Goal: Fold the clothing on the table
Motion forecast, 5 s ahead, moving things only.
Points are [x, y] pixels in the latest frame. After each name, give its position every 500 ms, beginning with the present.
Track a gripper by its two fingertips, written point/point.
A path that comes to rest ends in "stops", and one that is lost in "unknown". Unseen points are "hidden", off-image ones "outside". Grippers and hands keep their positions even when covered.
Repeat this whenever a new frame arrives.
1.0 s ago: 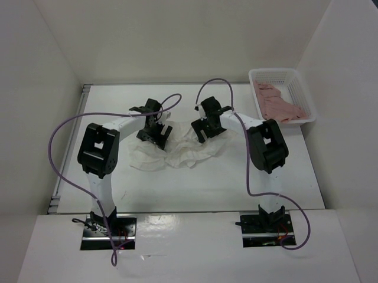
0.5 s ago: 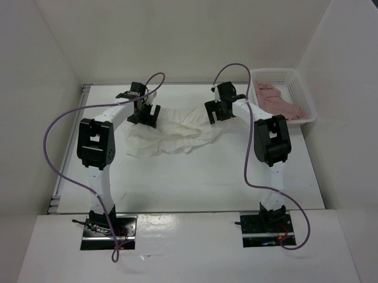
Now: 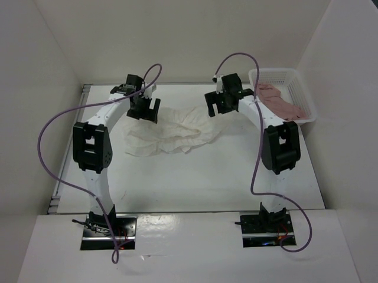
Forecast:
robot's left gripper: [140, 119]/[156, 122] [134, 120]/[151, 125] [137, 114]/[154, 117] [142, 107]/[159, 110] [143, 119]/[160, 123] [138, 135]/[156, 141] [135, 130]/[153, 137] [135, 138]/[152, 147] stops
robot's right gripper: [210, 114]/[225, 109] [213, 117]/[230, 111] [214, 126]/[229, 120] [213, 128]/[228, 121] [214, 130]/[228, 123] [215, 128]/[229, 121] [212, 131]/[226, 125] [211, 123]/[224, 119] [213, 120]/[225, 119] [211, 120]/[223, 119] [205, 120]/[216, 119]

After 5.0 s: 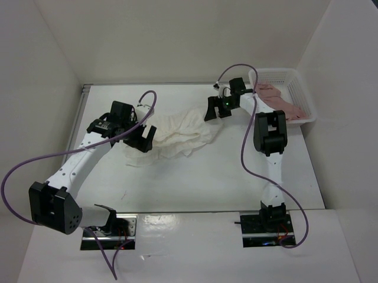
white cloth garment: [171, 136] [171, 136] [184, 131] [194, 125] [196, 121] [190, 124] [179, 131] [168, 140] [164, 146] stops
robot's left gripper: [135, 139]/[151, 148] [135, 139]/[151, 148] [135, 138]/[151, 147] [134, 138]/[151, 147] [134, 137]/[151, 147] [134, 137]/[151, 146] [133, 137]/[150, 146] [98, 124]/[121, 127] [92, 127]/[116, 129] [88, 127]/[112, 128] [88, 128]/[112, 128]
robot's right gripper: [205, 121]/[215, 119] [205, 126]/[205, 126] [218, 114]/[218, 114] [230, 105]/[230, 105] [221, 91]/[221, 91] [205, 97]/[205, 97] [180, 108]/[180, 108] [167, 126]/[167, 126] [154, 148]/[157, 142] [145, 173]/[151, 158] [162, 140]/[173, 123]

